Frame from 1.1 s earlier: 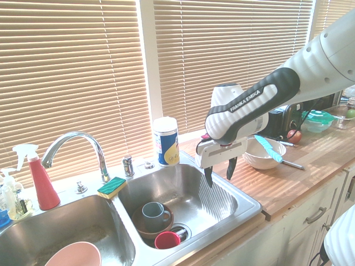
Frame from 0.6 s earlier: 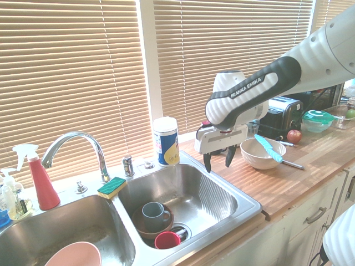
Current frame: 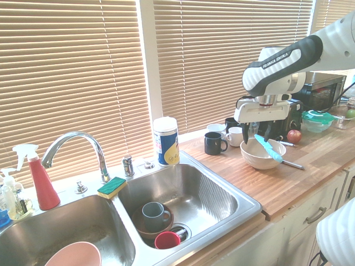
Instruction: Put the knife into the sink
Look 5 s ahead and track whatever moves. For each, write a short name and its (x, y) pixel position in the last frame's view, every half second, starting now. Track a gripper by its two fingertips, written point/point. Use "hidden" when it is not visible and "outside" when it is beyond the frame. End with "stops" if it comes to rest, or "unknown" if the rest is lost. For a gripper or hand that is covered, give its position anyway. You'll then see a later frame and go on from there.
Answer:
light blue knife: (268, 149) (268, 149) (268, 149) (268, 149) (267, 148) (263, 141) (259, 134) (244, 131) (201, 152) (190, 191) (186, 208)
robot gripper: (246, 144)/(266, 142) (252, 148)/(271, 146) (258, 152)/(277, 150) (262, 154)/(279, 152) (261, 153)/(273, 150) (258, 147)/(267, 144) (256, 140)/(261, 138) (243, 139)/(246, 137) (201, 161)/(208, 158) (190, 200)/(196, 196) (186, 217)/(192, 213)

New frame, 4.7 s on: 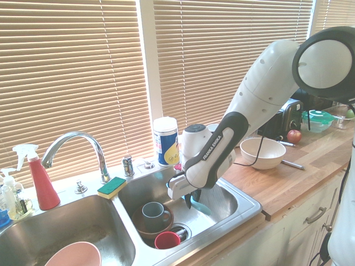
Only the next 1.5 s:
light blue knife: (189, 200) (184, 215) (182, 219) (181, 223)
robot gripper: (189, 209)/(196, 205) (183, 224)/(189, 221) (182, 230)/(188, 226) (175, 226)/(188, 220)

